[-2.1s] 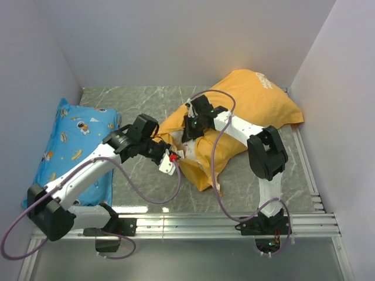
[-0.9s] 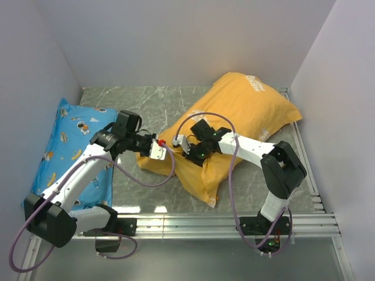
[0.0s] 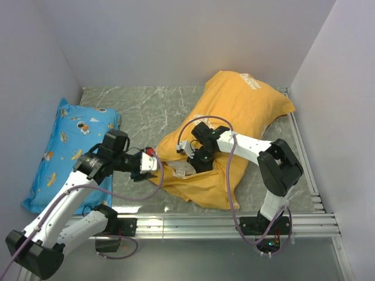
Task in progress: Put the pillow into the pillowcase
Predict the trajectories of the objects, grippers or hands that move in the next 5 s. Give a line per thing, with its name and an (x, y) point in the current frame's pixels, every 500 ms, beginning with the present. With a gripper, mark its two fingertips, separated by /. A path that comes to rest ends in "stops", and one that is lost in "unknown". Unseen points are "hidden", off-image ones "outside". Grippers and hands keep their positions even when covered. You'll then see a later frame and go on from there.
orange Mickey Mouse pillowcase: (224, 138) (222, 138) (221, 138) (221, 138) (222, 136) (223, 133) (221, 134) (216, 142) (216, 142) (215, 142) (214, 139)
white pillow: (226, 128) (225, 128) (224, 128) (224, 128) hidden hidden hidden (218, 134) (218, 134) (218, 134) (218, 131)
robot's left gripper: (159, 164)/(158, 177) (166, 160)/(164, 172) (177, 171)/(172, 180) (178, 169)/(173, 180) (176, 179)/(175, 181) (161, 150)/(161, 150) (169, 155)/(169, 155) (160, 164)/(158, 175) (147, 153)/(152, 161) (162, 167)/(162, 168) (180, 134)/(180, 134)
robot's right gripper: (200, 176)/(200, 176) (201, 178)/(201, 178) (203, 179)/(203, 179) (203, 179)/(203, 179) (204, 180)/(204, 180) (203, 179)/(203, 179) (198, 180)/(199, 177) (195, 162)/(196, 153) (189, 157)/(193, 146) (190, 150)/(190, 150) (189, 139)/(189, 139)

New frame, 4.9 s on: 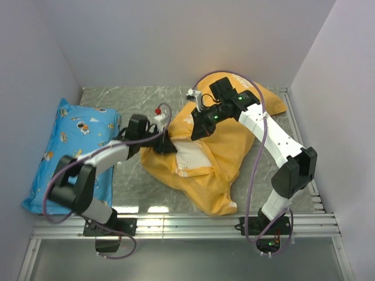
orange Mickey Mouse pillowcase: (214, 141) (214, 135) (214, 132) (214, 131) (211, 131) (200, 127) (199, 126) (199, 125) (205, 120) (202, 118) (199, 118)
white pillow: (217, 133) (217, 128) (217, 125) hidden hidden hidden hidden hidden hidden hidden hidden
robot's left gripper: (177, 150)/(177, 150) (147, 100)/(151, 103) (141, 135)/(149, 135) (174, 122)/(174, 122) (131, 116)/(139, 115) (120, 123)/(133, 126) (128, 164)/(137, 178) (135, 166)/(142, 174) (134, 143)/(134, 143) (129, 117)/(129, 117) (130, 125)/(130, 125)
robot's right gripper: (191, 139)/(191, 139) (176, 124)/(176, 124) (165, 121)/(165, 121) (165, 121)/(165, 121) (157, 121)/(157, 121) (163, 97)/(175, 93) (258, 146)/(276, 138) (271, 158)/(281, 153) (287, 142)/(287, 142) (300, 110)/(307, 108) (266, 157)/(281, 149)

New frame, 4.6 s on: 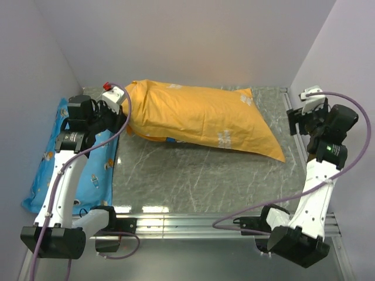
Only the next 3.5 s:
orange Mickey Mouse pillowcase: (200, 118) (199, 118) (198, 118) (200, 118) (207, 123) (208, 135) (206, 129) (204, 122)
robot's left gripper: (128, 117)/(128, 117) (131, 126)/(131, 126) (132, 126)/(132, 126) (132, 125)/(132, 125) (129, 117)/(129, 117) (133, 103)/(134, 104) (90, 84)/(108, 85) (110, 122)/(127, 124)
robot's right gripper: (289, 119)/(309, 113) (266, 153)/(280, 145) (265, 145)/(279, 136) (266, 143)/(272, 137) (296, 124)/(296, 124) (284, 109)/(291, 109) (283, 98)/(305, 95) (264, 144)/(283, 141)

